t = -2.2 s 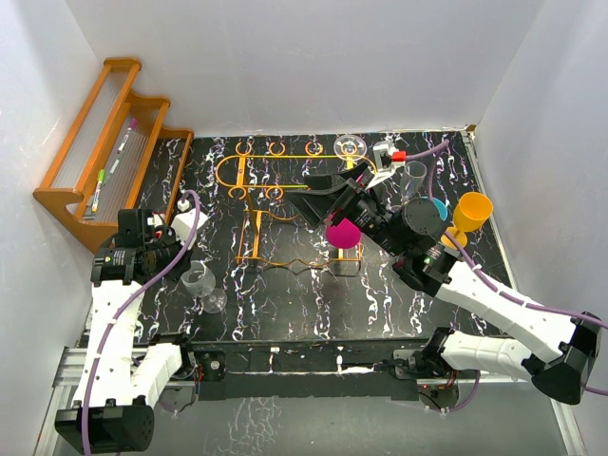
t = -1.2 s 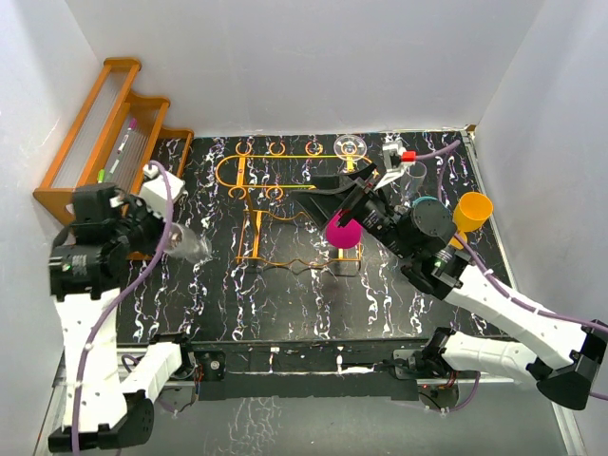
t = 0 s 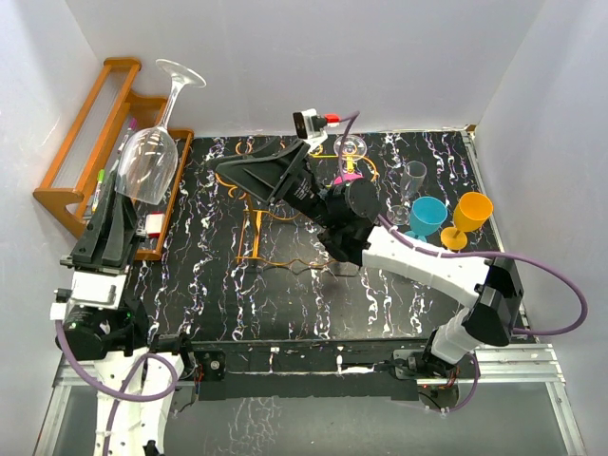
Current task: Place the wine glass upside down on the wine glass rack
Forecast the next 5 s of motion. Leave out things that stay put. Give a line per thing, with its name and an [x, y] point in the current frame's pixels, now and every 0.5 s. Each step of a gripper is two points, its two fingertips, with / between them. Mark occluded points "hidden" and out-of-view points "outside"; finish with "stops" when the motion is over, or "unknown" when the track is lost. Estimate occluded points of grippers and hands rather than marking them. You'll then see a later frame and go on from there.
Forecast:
clear wine glass: [159, 140] [175, 152] [196, 163] [204, 166] [205, 164] [204, 162] [225, 152] [260, 150] [324, 212] [313, 259] [312, 245]
robot's left gripper: [119, 170]/[120, 171] [140, 175]/[142, 176] [156, 177]/[157, 178] [165, 180]/[167, 180] [167, 177]/[168, 178] [166, 175]/[168, 175] [174, 173]/[180, 177] [170, 167]/[210, 196] [164, 185]/[201, 193] [162, 213]/[198, 219] [157, 215]/[193, 220]
robot's right gripper: [218, 162]/[210, 159] [225, 137]/[220, 134] [222, 133]/[217, 131] [215, 137]/[211, 136] [216, 139]/[212, 139] [215, 141]/[214, 141] [226, 138]/[226, 138] [266, 121]/[266, 121] [324, 194]/[325, 192] [312, 257]/[313, 254] [313, 231]/[314, 229]

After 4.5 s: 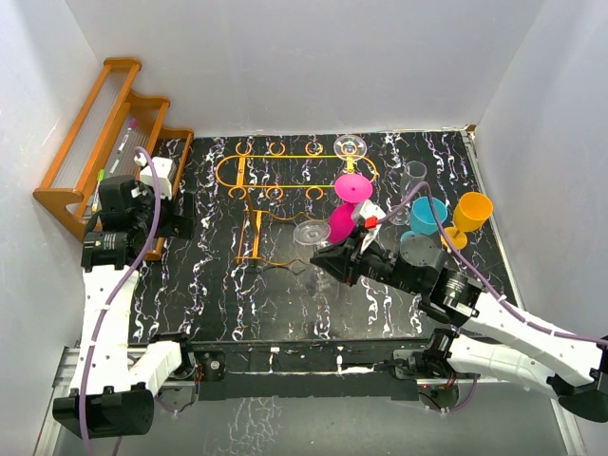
clear wine glass: [313, 261] [312, 244] [310, 226] [314, 217] stops
robot's left gripper: [161, 213]/[197, 219] [157, 215]/[193, 221] [156, 217]/[192, 223] [158, 220]/[193, 226] [159, 221]/[194, 227] [159, 224]/[194, 229] [148, 233]/[184, 234] [138, 227]/[176, 226] [144, 220]/[180, 220] [148, 230]/[183, 230] [147, 232]/[183, 232]
robot's right gripper: [312, 256]/[313, 253] [313, 230]/[315, 228] [308, 216]/[310, 214] [312, 206]/[314, 205] [308, 207]/[314, 204] [302, 228]/[330, 205] [352, 233]/[378, 210] [381, 127]/[424, 130] [425, 145]/[453, 159] [428, 158]/[439, 161] [424, 168]/[436, 171]

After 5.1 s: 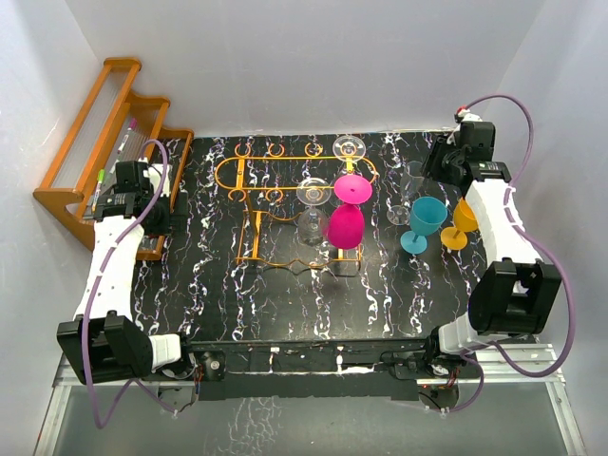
clear champagne flute: [408, 191] [406, 187] [408, 163] [405, 125] [406, 79] [319, 71] [288, 79] [273, 91] [245, 101] [235, 104] [236, 106]
robot's left gripper: [146, 232]/[182, 232] [147, 232]/[183, 233] [130, 196]/[169, 197] [136, 133]/[177, 135] [217, 127]/[226, 108] [245, 95]/[243, 73] [238, 83]/[235, 65] [233, 72]/[231, 59] [234, 79]/[234, 67] [236, 81]/[236, 77] [238, 81]/[238, 79]
robot's right gripper: [422, 170]/[434, 173] [416, 171]/[419, 172] [441, 149]/[444, 150] [435, 126]/[438, 125] [442, 90]/[445, 89] [350, 82]/[354, 80] [324, 103]/[328, 102] [288, 127]/[292, 125] [263, 137]/[266, 136] [248, 138]/[252, 136] [248, 145]/[254, 142]

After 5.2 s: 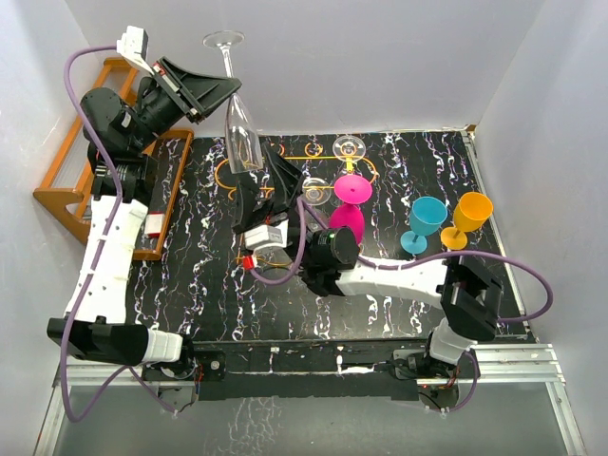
clear champagne flute: [237, 107] [223, 111] [214, 117] [207, 123] [223, 139] [238, 154] [241, 158] [244, 162] stops
robot's left gripper: [239, 80]/[239, 79] [222, 83]/[225, 84] [209, 102]/[211, 103] [208, 108]/[210, 109] [222, 126]/[223, 128] [240, 144]/[241, 146] [251, 152]/[252, 154] [248, 152]/[249, 154] [244, 153]/[245, 155] stops
robot's right gripper: [235, 160]/[261, 145] [248, 195]/[294, 165] [320, 187]/[367, 156] [345, 189]/[389, 167] [339, 190]/[384, 171] [334, 192]/[377, 172] stops

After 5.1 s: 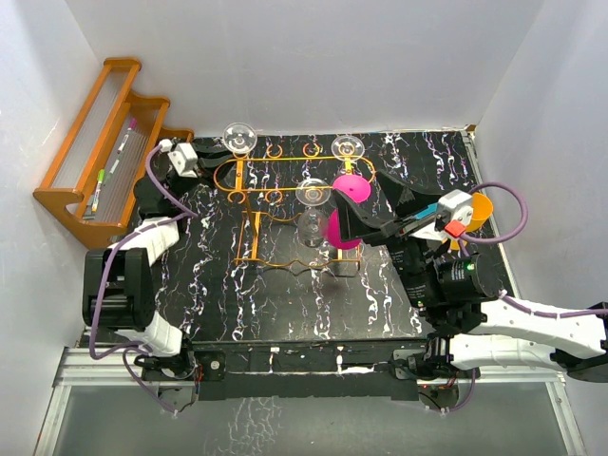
robot's left gripper: [242, 151]/[243, 153] [245, 159]/[246, 161] [245, 164]/[246, 166] [243, 166]/[250, 179] [202, 163]/[218, 179] [154, 187]/[186, 186] [139, 195]/[175, 191] [138, 202]/[175, 200] [128, 203]/[167, 206] stops
robot's right gripper: [336, 188]/[377, 170] [336, 190]/[376, 169] [335, 190]/[376, 168] [335, 190]/[375, 169] [325, 151]/[371, 142] [447, 105]/[479, 126] [437, 191]/[466, 205] [438, 212]/[449, 218] [443, 213]/[455, 219] [439, 209]/[450, 215] [439, 215]/[446, 218]

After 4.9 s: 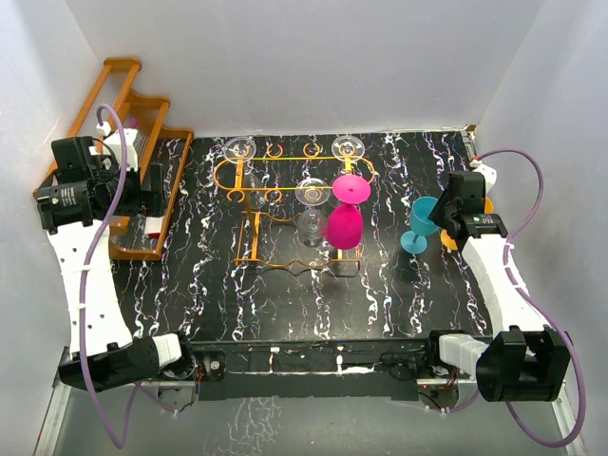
blue plastic wine glass: [423, 222] [421, 210] [431, 129] [397, 71] [336, 55] [304, 94] [283, 119] [277, 117] [273, 121] [269, 127] [267, 132]
robot's left gripper: [127, 202]/[166, 204] [110, 189]/[153, 190] [164, 148]/[192, 157] [226, 106]/[224, 103] [247, 94]/[247, 74] [270, 98]/[268, 78] [281, 102]/[280, 87] [281, 96]/[281, 94] [279, 98]/[279, 97] [281, 103]/[281, 102] [273, 98]/[274, 98]
robot's right gripper: [438, 214]/[447, 219] [443, 214]/[444, 215] [473, 117]/[474, 117] [473, 50]/[475, 49] [367, 62]/[369, 61] [311, 131]/[313, 130] [294, 149]/[295, 149] [281, 152]/[282, 151] [282, 164]/[283, 163] [276, 169]/[277, 168] [259, 188]/[288, 159]

